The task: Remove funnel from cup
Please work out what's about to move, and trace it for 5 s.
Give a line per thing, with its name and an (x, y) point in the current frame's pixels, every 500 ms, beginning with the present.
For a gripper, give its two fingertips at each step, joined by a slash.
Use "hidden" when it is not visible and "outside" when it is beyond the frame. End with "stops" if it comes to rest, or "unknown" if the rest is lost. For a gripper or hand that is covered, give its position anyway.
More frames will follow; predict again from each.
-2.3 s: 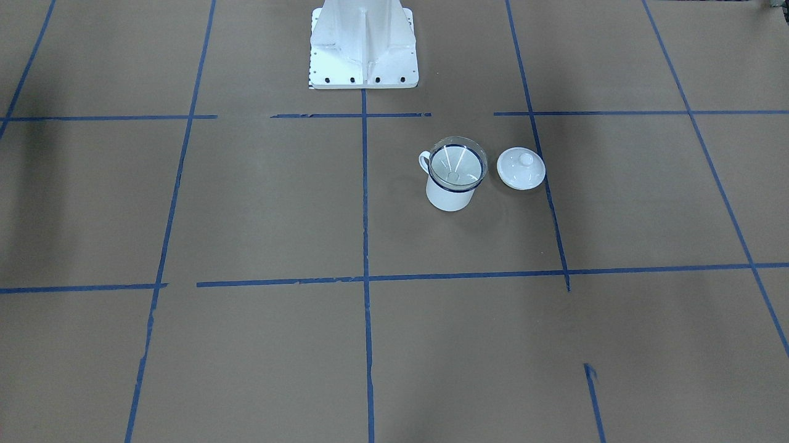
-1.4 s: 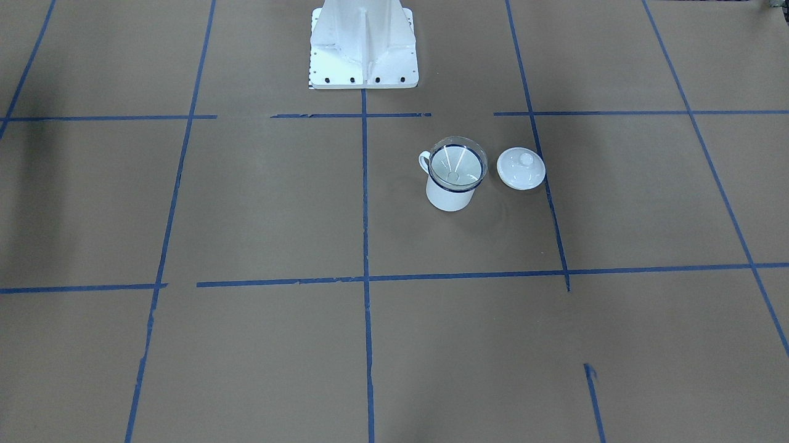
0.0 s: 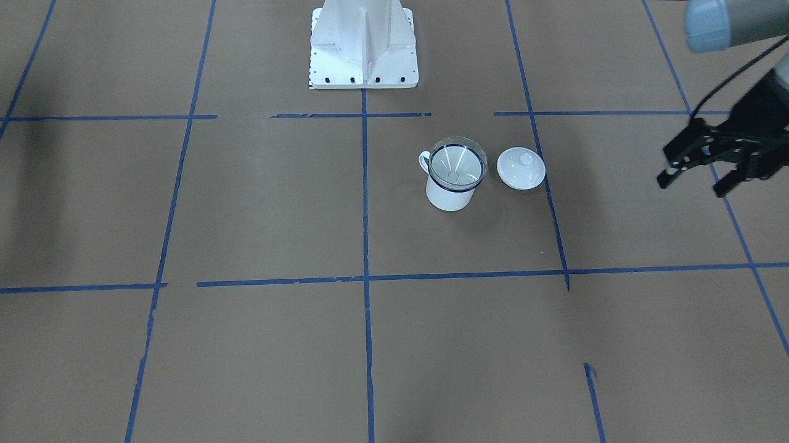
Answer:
clear plastic funnel: (457, 166) (457, 166) (457, 166) (457, 166) (458, 165) (461, 162) (483, 182) (501, 213) (505, 280) (508, 344) (507, 343)
robot's left gripper: (718, 193)/(665, 185) (542, 181)/(496, 184) (465, 159)/(423, 165) (450, 167)/(411, 174) (431, 170)/(425, 171) (433, 159)/(430, 160) (456, 163)/(453, 164) (473, 218)/(471, 219) (497, 315)/(497, 317) (507, 353)/(507, 355) (510, 352)/(508, 358)

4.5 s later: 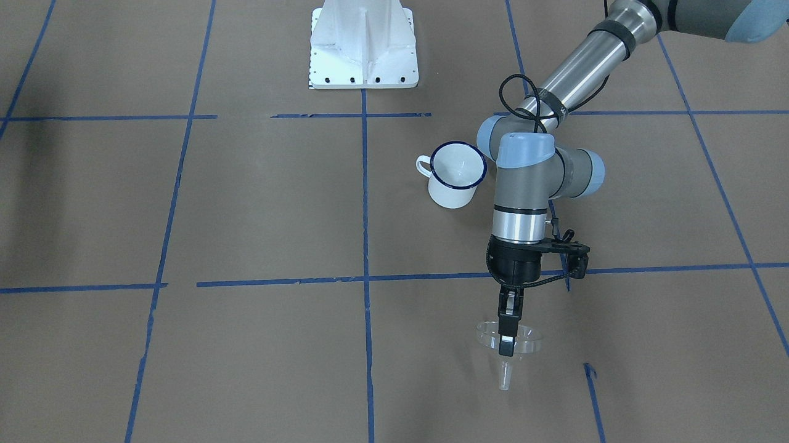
robot's left gripper: (507, 353)/(507, 354) (509, 352)/(508, 358) (514, 333)/(503, 350) (533, 268)/(504, 278) (579, 199)/(534, 198) (581, 171)/(538, 165) (550, 164)/(511, 159) (537, 167)/(499, 163) (541, 164)/(502, 162) (540, 163)/(505, 162) (530, 165)/(515, 164)

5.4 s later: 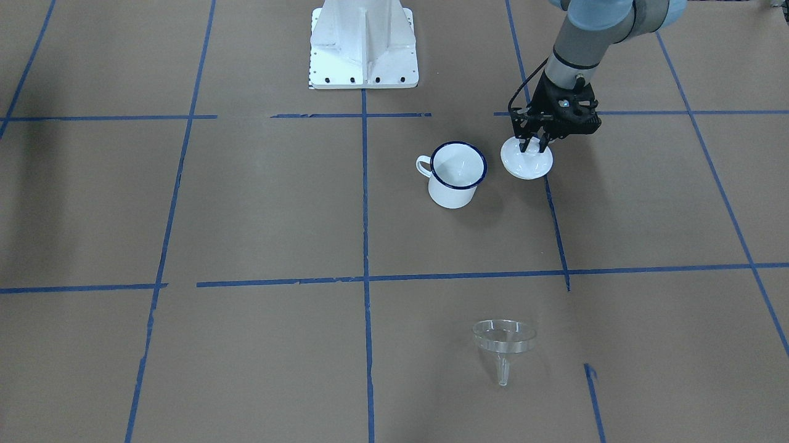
white round lid: (526, 158) (499, 159) (472, 161) (465, 163) stops
robot's left gripper: (538, 152)/(522, 151) (511, 133)/(493, 133) (481, 150)/(464, 151) (476, 159)/(459, 159) (475, 158)/(458, 158) (473, 155)/(456, 156) (471, 154)/(454, 155) (472, 155)/(455, 155) (482, 153)/(447, 154) (515, 156)/(469, 153) (672, 178)/(617, 169)

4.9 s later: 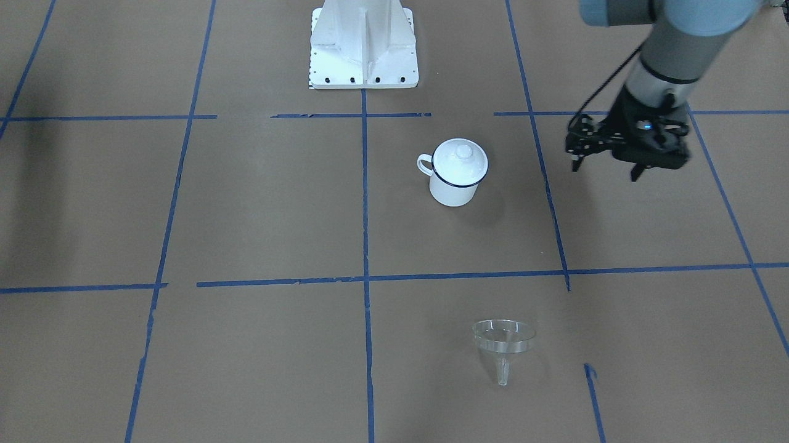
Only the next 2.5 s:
robot's left gripper: (629, 178)/(576, 169) outside/(743, 155) outside outside stops

